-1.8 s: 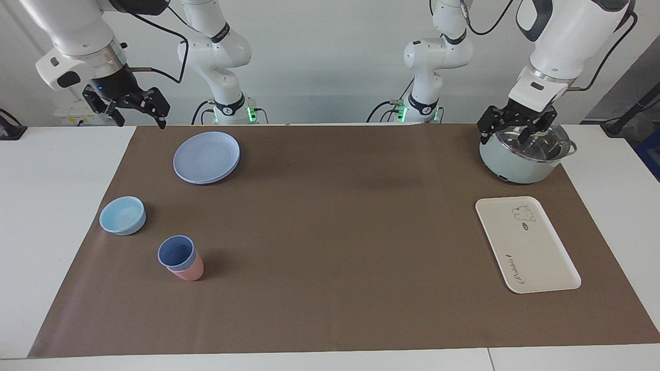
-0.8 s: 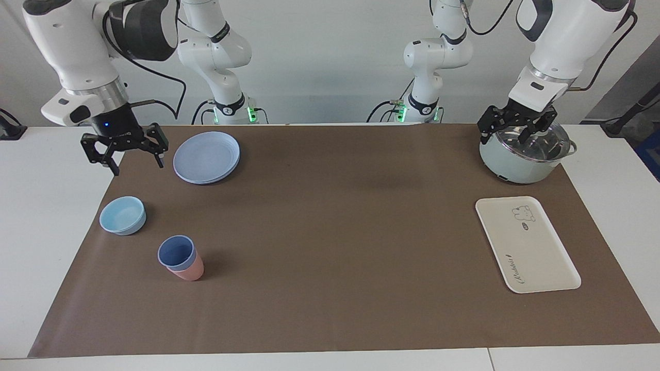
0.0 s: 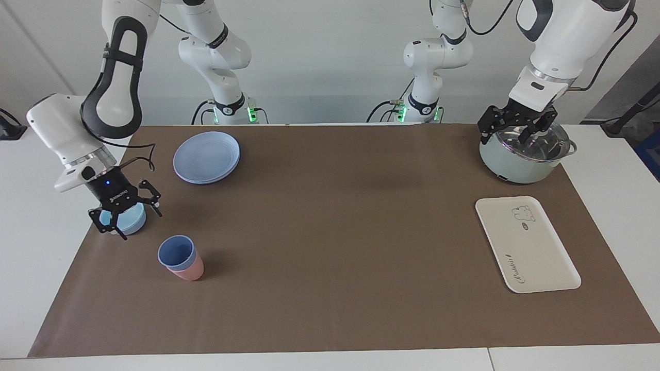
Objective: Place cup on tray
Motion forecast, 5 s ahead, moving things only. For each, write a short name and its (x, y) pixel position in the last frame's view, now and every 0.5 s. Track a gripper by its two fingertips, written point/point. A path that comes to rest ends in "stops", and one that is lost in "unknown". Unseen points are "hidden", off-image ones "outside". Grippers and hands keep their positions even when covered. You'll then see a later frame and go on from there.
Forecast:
blue cup: (180, 257) (180, 257) (180, 257) (180, 257) (179, 258) (178, 260) (181, 259) (172, 241) (176, 195) (227, 176) (261, 167)
pink cup: (186, 263) (186, 263) (186, 263) (186, 263) (185, 263) (185, 264) (187, 265) (175, 247) (174, 199) (220, 177) (249, 168)
robot's left gripper: (486, 141)/(521, 141) (486, 142)/(521, 141) (486, 142)/(521, 141) (486, 142)/(521, 141) (485, 142)/(521, 141) (485, 142)/(521, 141) (486, 144)/(521, 143) (474, 149)/(507, 151) (423, 166)/(450, 168) (337, 179)/(355, 184) (294, 178)/(308, 183)
robot's right gripper: (127, 239)/(159, 218) (150, 251)/(175, 228) (157, 263)/(182, 238) (170, 269)/(195, 244) (172, 274)/(197, 249) (172, 279)/(199, 255) (179, 279)/(202, 258) (171, 266)/(194, 242) (166, 216)/(189, 193) (210, 195)/(231, 174) (246, 185)/(264, 165)

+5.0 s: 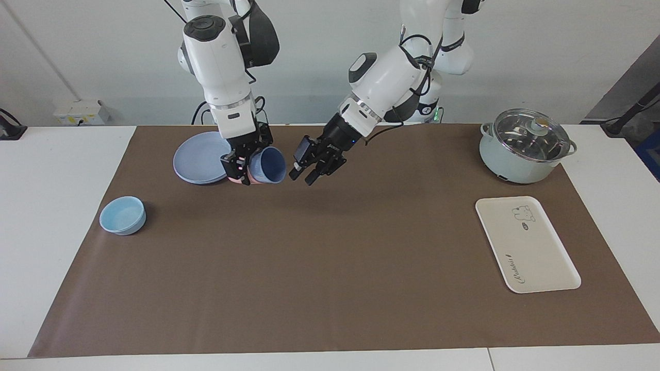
blue cup: (264, 166) (266, 165) (268, 165) (277, 168) (336, 190) (430, 202) (523, 214) (545, 225) (544, 235) stops
pink cup: (252, 167) (252, 167) (253, 167) (253, 167) (252, 168) (231, 203) (211, 237) (192, 251) (190, 258) (189, 261) (188, 263)
robot's left gripper: (293, 177)/(307, 183) (272, 166)/(283, 170) (279, 170)/(281, 171) (293, 172)/(295, 173) (357, 193)/(359, 193) (465, 221)/(467, 221) (548, 215)/(550, 215) (564, 223)/(567, 223) (559, 236)/(561, 235) (559, 236)/(576, 234) (560, 204)/(588, 208)
robot's right gripper: (247, 184)/(265, 164) (250, 183)/(268, 164) (249, 183)/(267, 164) (249, 184)/(267, 165) (249, 184)/(267, 165) (223, 209)/(248, 190) (202, 255)/(230, 235) (182, 266)/(208, 246) (184, 274)/(208, 255) (181, 275)/(206, 256) (175, 275)/(204, 253)

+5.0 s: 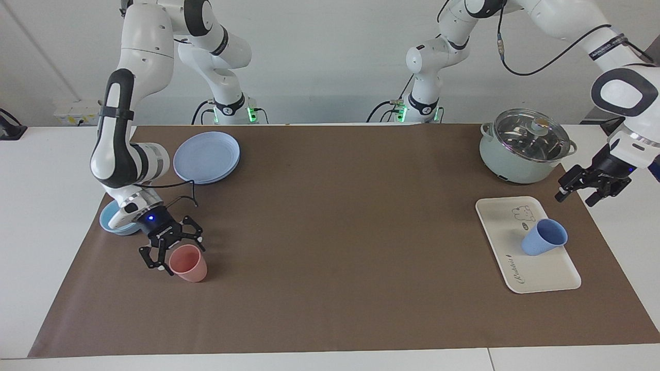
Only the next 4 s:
robot's left gripper: (561, 200)/(589, 204) (525, 172)/(562, 176) (505, 144)/(541, 145) (505, 141)/(542, 142) (505, 141)/(541, 142) (504, 141)/(541, 142) (491, 140)/(525, 144) (493, 138)/(527, 140) (497, 137)/(531, 138)
robot's right gripper: (174, 275)/(204, 253) (164, 264)/(196, 241) (152, 237)/(184, 213) (152, 204)/(188, 186) (155, 156)/(193, 154) (121, 127)/(156, 130) (121, 130)/(159, 132) (121, 126)/(160, 127) (129, 128)/(168, 129)

